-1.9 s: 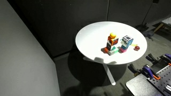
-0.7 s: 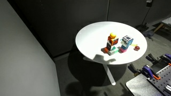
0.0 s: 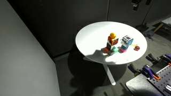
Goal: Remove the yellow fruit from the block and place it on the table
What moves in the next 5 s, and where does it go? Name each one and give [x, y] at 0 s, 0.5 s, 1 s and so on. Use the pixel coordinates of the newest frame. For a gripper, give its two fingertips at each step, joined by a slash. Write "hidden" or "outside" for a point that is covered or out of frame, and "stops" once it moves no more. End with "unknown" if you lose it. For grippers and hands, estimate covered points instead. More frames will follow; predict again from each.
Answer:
gripper: [148, 5]/[136, 10] [137, 11]/[127, 15] [130, 14]/[121, 18] [124, 18]/[116, 22] [121, 23]/[113, 26] [120, 26]/[112, 30] [120, 29]/[113, 32] [121, 31]/[114, 34] [121, 31]/[114, 35] [120, 31]/[113, 35] [119, 31]/[112, 34]

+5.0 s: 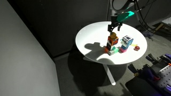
yellow round fruit: [113, 35] [113, 35] [114, 35] [116, 32] [119, 29] [123, 25] [127, 23] [129, 23] stops
gripper: [119, 31]/[112, 34] [118, 31]/[111, 35] [117, 33]/[113, 36] [118, 32]/[113, 34] [122, 27]/[117, 30] [127, 24]/[121, 26] [131, 21]/[125, 23] [132, 21]/[127, 23] stops

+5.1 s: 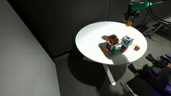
yellow round fruit: [129, 23] [129, 24] [130, 25] [131, 28] [133, 30] [134, 33] [133, 35] [133, 37] [132, 39] [131, 40] [131, 40]
gripper: [132, 23]/[126, 24] [133, 23]/[127, 24] [133, 25]/[128, 26] [135, 28]/[129, 28] [136, 30]/[130, 30] [137, 33]/[131, 33] [137, 36]/[131, 35] [136, 38]/[131, 37] [135, 39]/[130, 39] [136, 39]/[128, 38] [135, 35]/[127, 35]

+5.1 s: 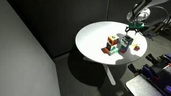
gripper: [135, 35]/[127, 34] [133, 31]/[125, 31] [134, 28]/[126, 29] [138, 25]/[129, 26] [141, 22]/[131, 24] [143, 20]/[134, 22] [146, 17]/[136, 20] [148, 15]/[138, 17] [150, 13]/[141, 15] [152, 13]/[143, 15] [152, 13]/[143, 15]

